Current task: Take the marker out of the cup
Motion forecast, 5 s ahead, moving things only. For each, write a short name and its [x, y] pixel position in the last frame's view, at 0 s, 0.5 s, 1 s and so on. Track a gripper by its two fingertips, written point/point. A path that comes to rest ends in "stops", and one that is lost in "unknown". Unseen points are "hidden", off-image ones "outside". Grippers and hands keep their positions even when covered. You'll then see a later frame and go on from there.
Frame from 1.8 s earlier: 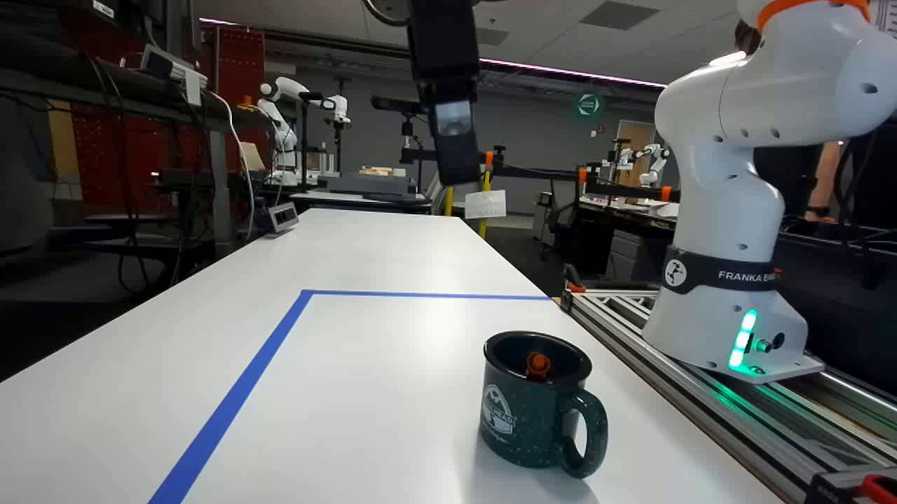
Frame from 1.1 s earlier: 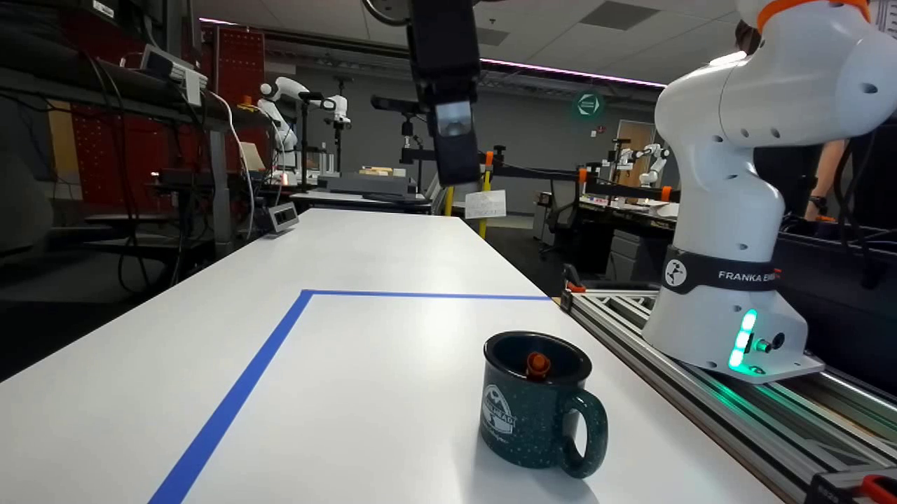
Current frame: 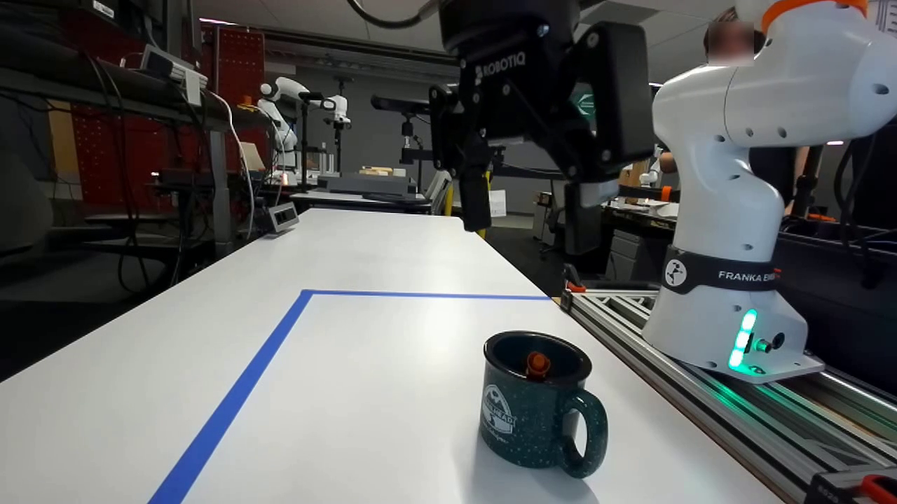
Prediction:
gripper: [478, 230]/[575, 250] [525, 262]/[632, 283] [501, 239]/[588, 269] [483, 232]/[558, 263] [483, 261]/[560, 290] [494, 299]/[580, 331] [497, 328]/[586, 362] [507, 355]/[581, 385] [509, 359]/[571, 385] [501, 357]/[556, 380] [504, 359]/[549, 378]

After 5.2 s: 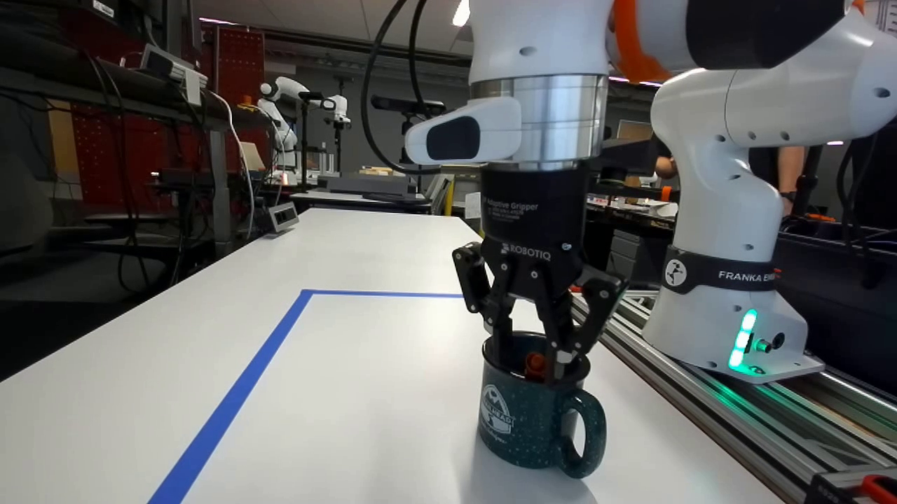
orange-capped marker: [538, 388] [538, 388] [538, 388] [538, 388] [538, 388] [538, 388] [538, 388] [537, 388] [540, 391] [536, 351] [524, 284]
gripper: [503, 358]/[551, 379] [510, 362]/[558, 382] [525, 358]/[574, 379] [530, 345]/[577, 367] [524, 337]/[572, 360] [518, 343]/[562, 365] [517, 353]/[554, 372] [522, 362]/[541, 373] [523, 363]/[540, 372] [525, 330]/[543, 339] [506, 253]/[519, 260]

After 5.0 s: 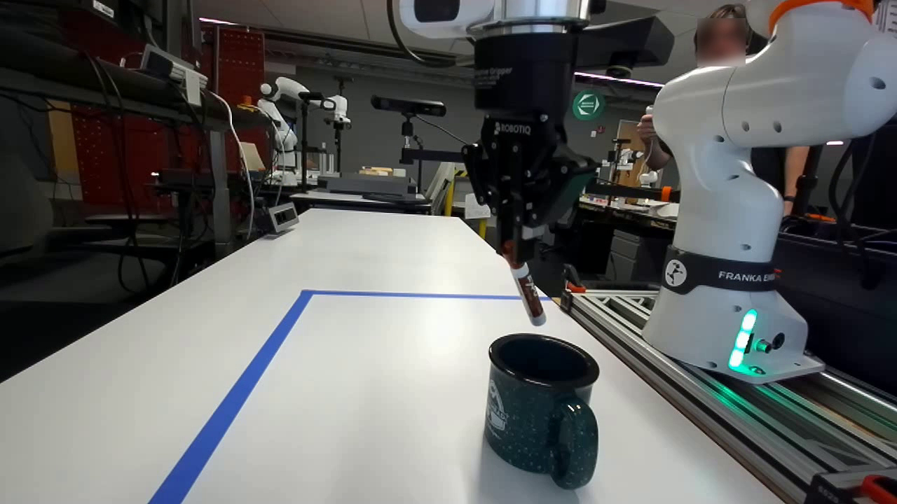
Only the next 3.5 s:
orange-capped marker: [524, 284] [510, 243] [512, 262] [503, 288] [507, 309] [493, 332] [478, 355] [468, 370]
gripper: [506, 253]/[519, 260] [493, 215]/[502, 221] [494, 239]/[500, 244] [485, 267]/[490, 272] [485, 284]/[491, 290] [486, 288]/[492, 295] [512, 317]/[539, 340] [542, 361]/[580, 392]

